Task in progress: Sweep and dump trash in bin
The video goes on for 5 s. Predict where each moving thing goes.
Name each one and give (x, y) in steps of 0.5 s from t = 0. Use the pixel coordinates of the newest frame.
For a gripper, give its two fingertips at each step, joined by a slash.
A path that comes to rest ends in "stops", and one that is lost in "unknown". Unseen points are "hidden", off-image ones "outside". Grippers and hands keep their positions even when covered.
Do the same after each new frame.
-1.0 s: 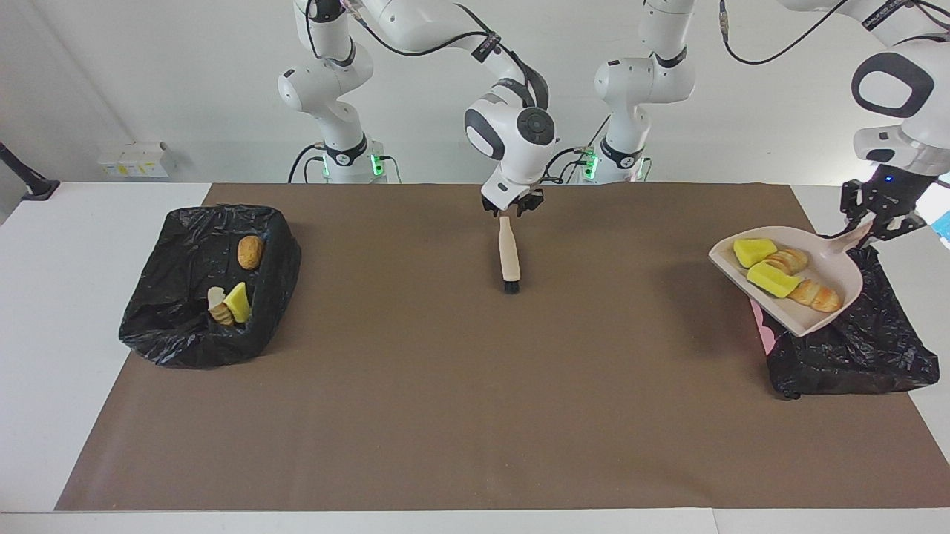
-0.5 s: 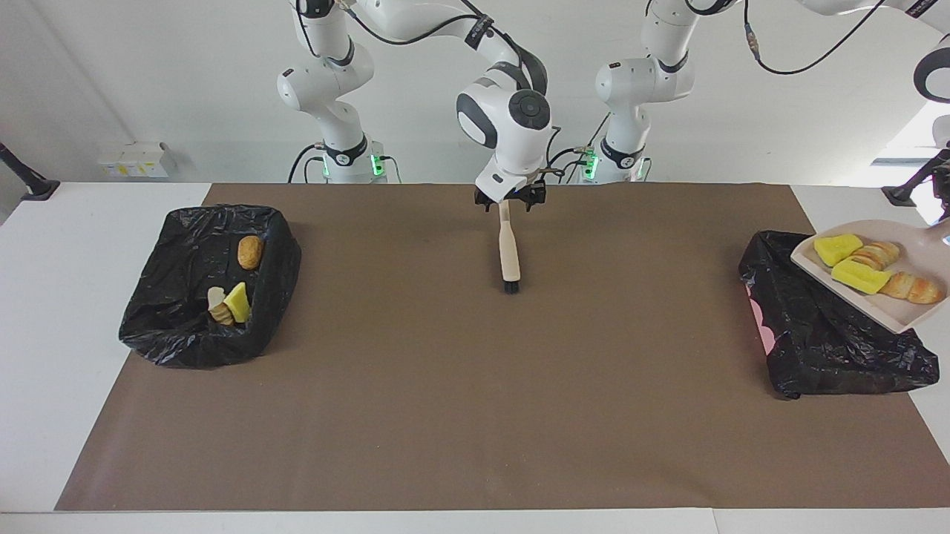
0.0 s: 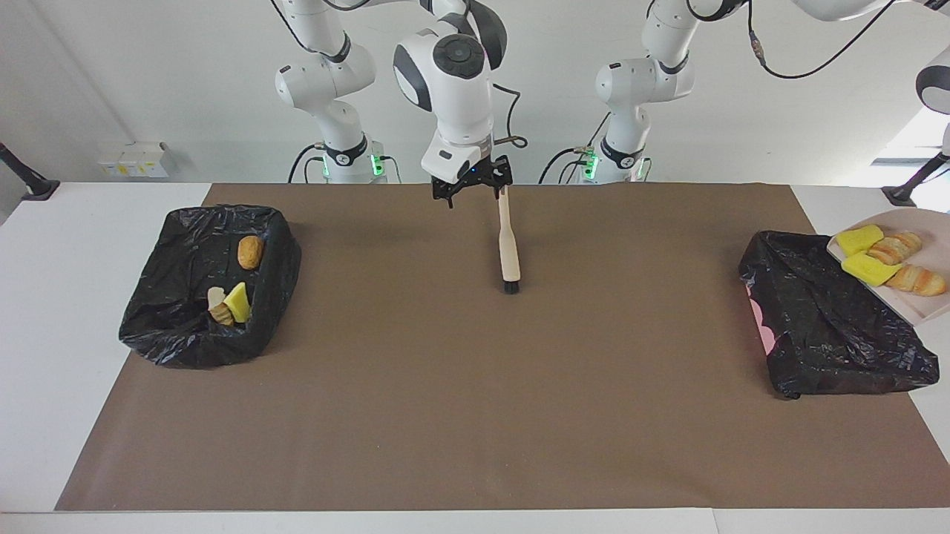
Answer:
beige dustpan: (908, 264) (909, 263) (907, 255) (887, 252) (784, 295) (696, 328) (612, 360) (568, 379) (541, 390) (520, 396) (520, 396)
yellow fruit wedge: (858, 239) (819, 258) stops
long yellow fruit wedge: (870, 268) (832, 295) (827, 298) stops
striped croissant: (895, 248) (849, 268) (838, 273) (842, 288) stops
golden croissant: (917, 280) (877, 302) (870, 329) stops
robot's left gripper: outside outside outside outside (837, 230)/(853, 238) (717, 259)/(733, 264) (603, 294)/(618, 296) (553, 311)/(567, 312) (522, 330)/(536, 330) (509, 334)/(523, 334) (500, 325)/(544, 326)
robot's right gripper: (456, 205)/(497, 197) (372, 220)/(420, 207) (263, 230)/(317, 224) (215, 217)/(270, 216) (213, 197)/(267, 197) stops

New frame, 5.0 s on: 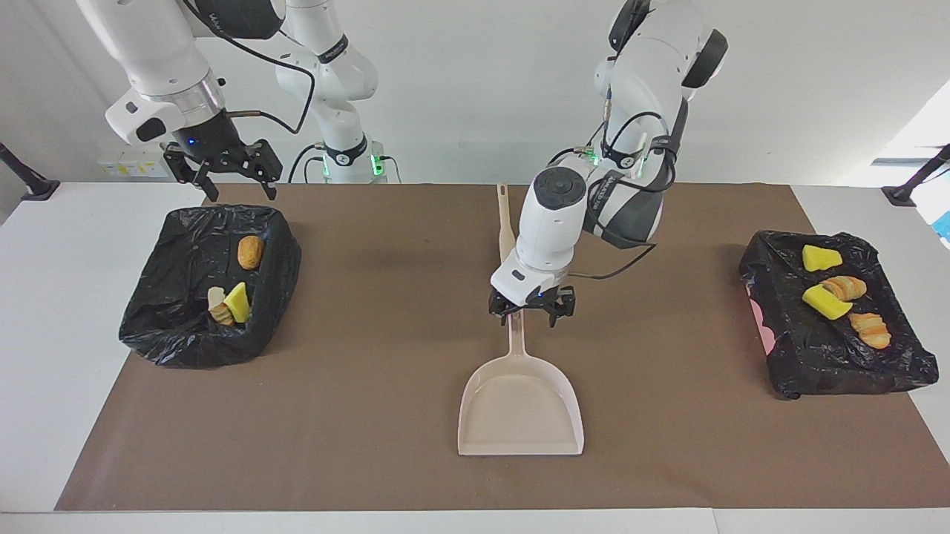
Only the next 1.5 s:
robot's left gripper: (504, 324)/(548, 325) (589, 281)/(638, 283) (665, 219)/(718, 220) (702, 171)/(757, 173)

